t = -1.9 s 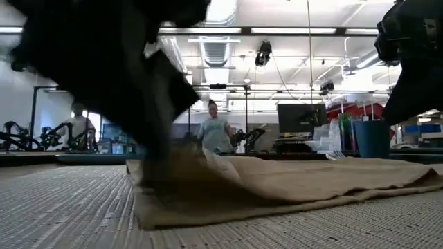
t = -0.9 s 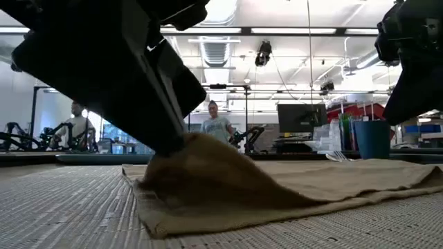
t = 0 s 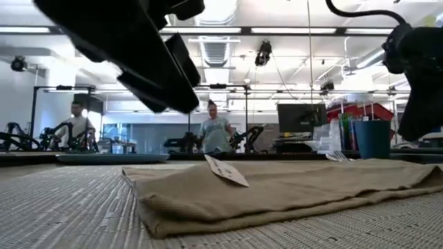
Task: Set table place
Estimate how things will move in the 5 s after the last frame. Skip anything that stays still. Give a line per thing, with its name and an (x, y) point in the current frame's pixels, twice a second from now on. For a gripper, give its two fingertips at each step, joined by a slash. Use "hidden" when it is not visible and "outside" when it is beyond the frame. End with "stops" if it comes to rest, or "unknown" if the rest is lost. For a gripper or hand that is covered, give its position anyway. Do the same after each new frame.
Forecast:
left gripper: (158, 112)/(188, 113) (179, 156)/(186, 154) (169, 174)/(176, 172) (168, 174)/(174, 172) (199, 147)/(206, 145) (159, 163)/(165, 161) (182, 151)/(187, 149) (175, 138)/(181, 136) (175, 137)/(181, 135) (179, 140)/(185, 138) (183, 141)/(188, 139)
right gripper: (399, 134)/(408, 141) (433, 158)/(442, 162) (442, 166)/(442, 169) (442, 166)/(442, 169) (414, 144)/(422, 148) (366, 134)/(372, 138) (360, 136)/(367, 142) (359, 152)/(367, 159) (359, 158)/(368, 163) (357, 160)/(366, 164) (342, 160)/(351, 163)

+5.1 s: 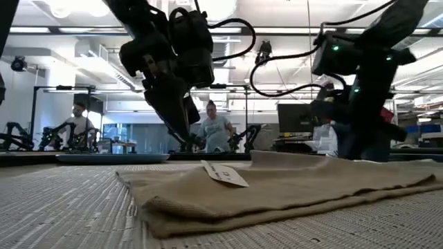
tan cloth napkin: (269, 190) (264, 184) (260, 182) (258, 180) (258, 180) (259, 179) (262, 175) (254, 161) (238, 139) (222, 118) (203, 95)
left gripper: (183, 141)/(189, 139) (185, 139)/(190, 137) (197, 142)/(202, 139) (211, 141)/(217, 138) (210, 151)/(218, 142) (209, 164)/(218, 150) (222, 152)/(227, 148) (227, 121)/(232, 117) (216, 83)/(221, 79) (205, 45)/(209, 40) (193, 11)/(198, 7)
right gripper: (339, 160)/(347, 163) (310, 161)/(317, 164) (290, 158)/(297, 161) (276, 155)/(284, 158) (276, 155)/(284, 158) (275, 155)/(284, 158) (276, 148)/(284, 152) (282, 127)/(291, 130) (296, 113)/(305, 115) (310, 99)/(319, 101) (322, 85)/(331, 86)

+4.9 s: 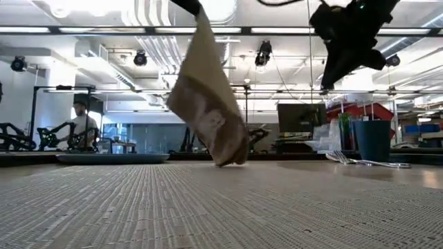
tan cloth napkin: (209, 100) (198, 91) (248, 145) (233, 127) (167, 74) (127, 77) (176, 109) (159, 64) (181, 77) (181, 68) (184, 60)
left gripper: (196, 15)/(200, 10) (195, 21)/(201, 20) (232, 101)/(237, 98) (217, 70)/(222, 66) (199, 15)/(204, 10) outside (153, 24)/(159, 19) outside (179, 4)/(185, 2) outside outside
right gripper: (320, 89)/(331, 89) (328, 76)/(334, 78) (335, 79)/(341, 82) stops

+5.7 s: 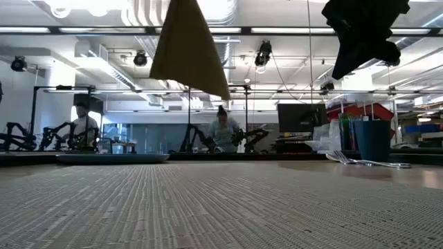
tan cloth napkin: (188, 50) (197, 102) (206, 154) (212, 158) (221, 160) (232, 159) (234, 159) (234, 159) (235, 159) (237, 159) (241, 159)
left gripper: outside outside (212, 117)/(217, 113) (230, 134)/(235, 130) (237, 138)/(242, 135) (236, 134)/(241, 134) (191, 117)/(204, 122) (186, 143)/(196, 146) (185, 155)/(192, 155) (184, 159)/(190, 157) (190, 159)/(196, 158)
right gripper: (332, 77)/(337, 80) (325, 73)/(330, 76) (318, 69)/(323, 73) (319, 70)/(324, 73) (320, 76)/(326, 78) (322, 86)/(331, 87) (316, 76)/(322, 79) (259, 98)/(265, 100) (238, 129)/(244, 132) (231, 147)/(238, 150) (229, 144)/(235, 146)

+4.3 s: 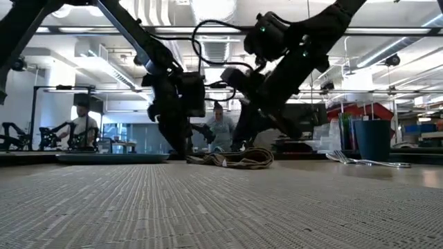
grey woven placemat: (220, 204) (220, 203) (220, 203) (220, 129) (221, 127) (221, 125) (221, 124) (221, 124) (221, 124) (221, 124) (220, 131)
left gripper: (182, 158)/(188, 156) (188, 159)/(193, 157) (193, 160)/(199, 158) outside outside outside outside outside outside outside outside

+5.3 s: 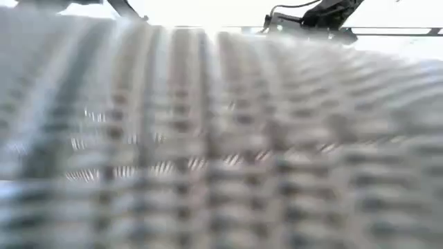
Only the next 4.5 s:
grey woven placemat: (217, 141) (215, 166) (215, 175) (213, 202) (204, 201) (204, 201) (204, 201) (204, 201) (216, 204) (216, 204)
left gripper: outside (183, 158)/(192, 158) (172, 159)/(182, 159) (163, 160)/(171, 159) (172, 159)/(177, 158) (166, 160)/(171, 159) (160, 162)/(165, 161) (157, 167)/(163, 166) stops
right gripper: outside (287, 140)/(294, 142) (288, 139)/(294, 140) (290, 136)/(296, 137) (293, 134)/(299, 134) (273, 134)/(278, 136) (257, 139)/(262, 141) (255, 158)/(261, 160) (290, 157)/(298, 157) (289, 99)/(295, 102)

